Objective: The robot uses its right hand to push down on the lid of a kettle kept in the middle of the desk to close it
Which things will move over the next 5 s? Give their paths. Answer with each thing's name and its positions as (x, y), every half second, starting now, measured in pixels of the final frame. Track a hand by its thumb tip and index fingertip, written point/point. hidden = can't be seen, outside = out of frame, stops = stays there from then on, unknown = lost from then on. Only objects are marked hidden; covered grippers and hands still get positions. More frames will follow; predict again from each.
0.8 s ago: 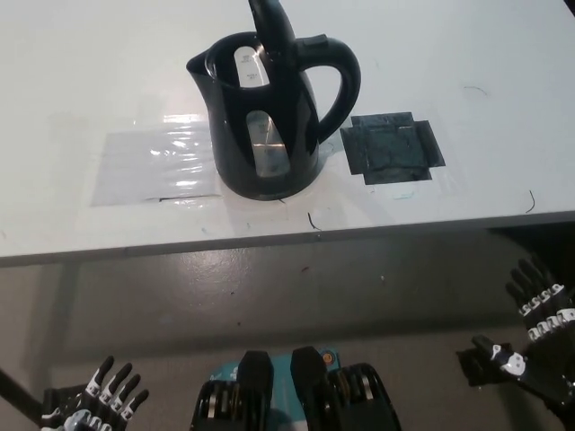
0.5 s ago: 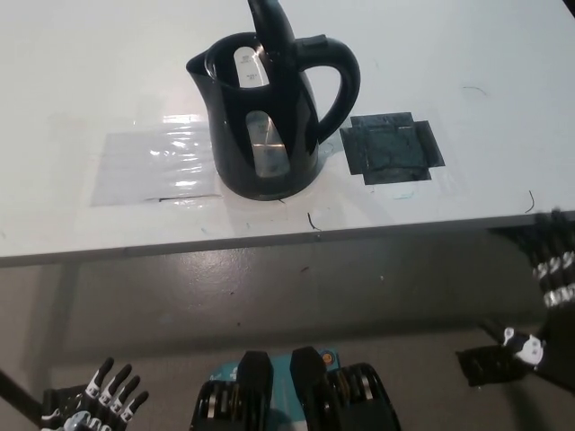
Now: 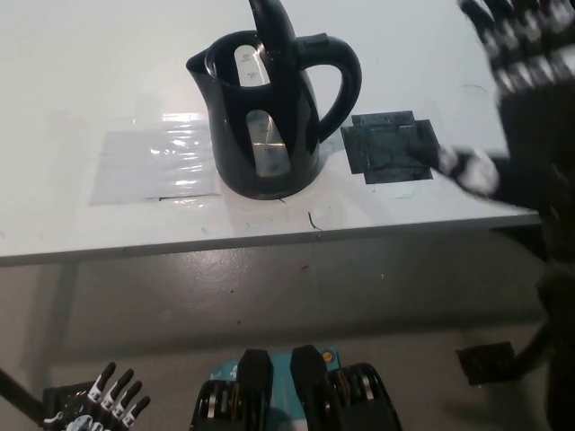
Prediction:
black kettle lid: (272, 20) (272, 20) (272, 20) (272, 20) (269, 19) (253, 31) (237, 50) (237, 56) (242, 58) stops
left robot hand: (49, 395)/(113, 364) (56, 405)/(121, 365) (64, 400)/(127, 369) (74, 404)/(136, 376) (91, 410)/(153, 384) (113, 416)/(173, 389) (131, 414)/(193, 387) (137, 408)/(199, 382) (129, 405)/(191, 379) (120, 407)/(182, 381) (114, 409)/(176, 383)
right robot hand: (408, 149)/(514, 0) (196, 0)/(292, 0) (250, 40)/(328, 0) (248, 15)/(320, 0) (229, 0)/(297, 0) (191, 0)/(261, 0) (179, 3)/(251, 0) (180, 36)/(251, 0) (194, 69)/(263, 0) (219, 97)/(288, 1) (288, 98)/(355, 1)

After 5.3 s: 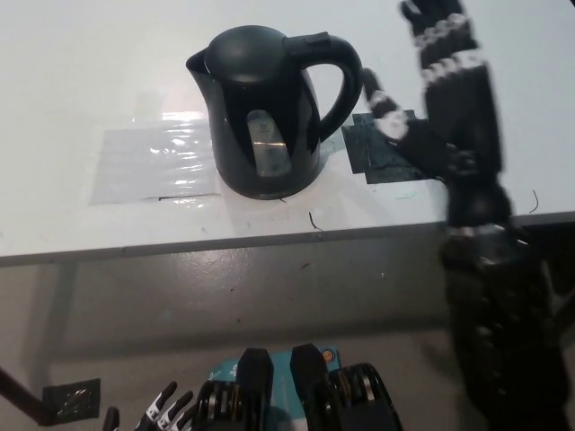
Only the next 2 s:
left robot hand: (112, 409)/(174, 383) (68, 401)/(136, 365) (49, 377)/(114, 344) (49, 367)/(115, 333) (48, 366)/(113, 330)
right robot hand: (367, 70)/(429, 0) (559, 256)/(573, 198) (560, 309)/(573, 252) (546, 296)/(573, 238) (539, 297)/(573, 240)

